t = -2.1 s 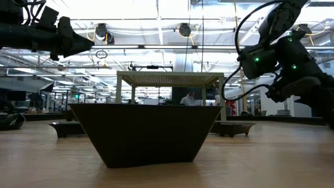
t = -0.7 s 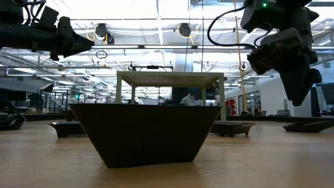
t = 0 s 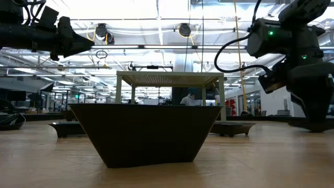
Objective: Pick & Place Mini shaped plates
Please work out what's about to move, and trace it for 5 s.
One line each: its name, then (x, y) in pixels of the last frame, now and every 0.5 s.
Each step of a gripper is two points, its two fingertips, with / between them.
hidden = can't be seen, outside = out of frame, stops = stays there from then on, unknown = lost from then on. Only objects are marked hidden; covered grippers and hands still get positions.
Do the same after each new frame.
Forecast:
black boat-shaped mini plate: (313, 126) (285, 122) (268, 122) (239, 120) (238, 121) (238, 121) (245, 120) (248, 118) (241, 103) (216, 61) (199, 50)
robot's right gripper: (316, 132)/(316, 133) (284, 122)/(284, 122) (260, 119)/(259, 119) (242, 111)/(240, 110) (239, 105)/(243, 108) (245, 111)/(258, 114) (254, 130)/(266, 133) (257, 129)/(257, 130) (246, 103)/(246, 103) (220, 64)/(220, 64) (200, 51)/(200, 51)

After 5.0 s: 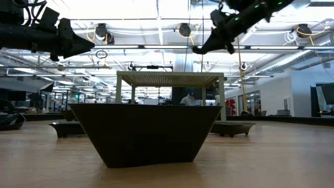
black boat-shaped mini plate: (199, 50) (184, 62) (171, 72) hidden hidden hidden hidden hidden hidden hidden hidden
robot's right gripper: (200, 51)/(200, 51) (178, 60)/(178, 60) (176, 71)/(176, 71) (175, 71)/(177, 72) (186, 43)/(188, 46) (238, 39)/(241, 45) outside outside outside outside outside

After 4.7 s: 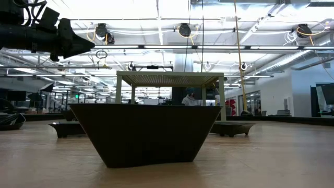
black square mini plate: hidden hidden hidden (240, 44) (195, 40) (190, 43) (194, 54) (195, 62) (195, 68) (195, 71) hidden
robot's right gripper: outside outside outside (229, 64)/(229, 64) (200, 42)/(200, 42) (196, 50)/(196, 50) (204, 56)/(204, 56) (201, 67)/(201, 67) (201, 69)/(202, 69) (201, 68)/(202, 69) (200, 59)/(203, 62)

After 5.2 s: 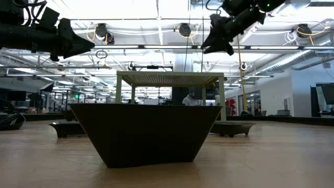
black footed rectangular mini plate: (232, 129) (232, 129) (232, 129) (233, 113) (234, 98) (222, 84) (201, 72) (191, 68) (194, 70) stops
robot's right gripper: (200, 48)/(203, 52) (210, 56)/(212, 64) (222, 98)/(227, 109) (227, 132)/(226, 137) (231, 127)/(231, 127) (199, 61)/(199, 61) (194, 60)/(194, 61) (195, 68)/(195, 68) (198, 70)/(198, 70) stops

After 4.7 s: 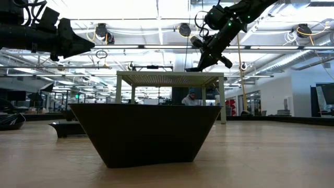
robot's left gripper: (92, 48)/(95, 45) (92, 48)/(95, 45) (92, 49)/(95, 45) (92, 49)/(95, 45) (92, 48)/(95, 44) (93, 47)/(95, 41) (95, 39)/(96, 32) (103, 55)/(107, 50) (75, 108)/(85, 106) (77, 122)/(87, 122) (83, 126)/(87, 126)
robot's right gripper: (198, 70)/(198, 70) (196, 69)/(196, 69) (193, 67)/(197, 69) (198, 49)/(202, 51) (186, 20)/(189, 23) (181, 7)/(183, 12) (181, 6)/(183, 11) (181, 5)/(183, 10) outside/(199, 4) outside/(205, 4) outside/(205, 4)

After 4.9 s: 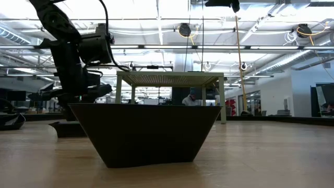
black curved mini dish: hidden hidden hidden (152, 32) (156, 27) (157, 26) (158, 25) (159, 25) (168, 41) (172, 58) (170, 65)
robot's left gripper: (81, 127)/(88, 127) (91, 107)/(92, 107) (134, 42)/(134, 42) (153, 33)/(153, 33) (152, 30)/(153, 30) (155, 28)/(155, 28) (155, 28)/(155, 28) (155, 29)/(157, 26) (149, 24)/(157, 12) (135, 6)/outside outside
robot's right gripper: outside/(205, 4) (203, 1)/(205, 6) (189, 25)/(192, 29) (169, 31)/(171, 35) (163, 21)/(167, 23) (159, 25)/(164, 28) (161, 27)/(162, 27) (162, 27)/(162, 27) (170, 40)/(170, 41) (177, 60)/(177, 60) (173, 70)/(173, 70)

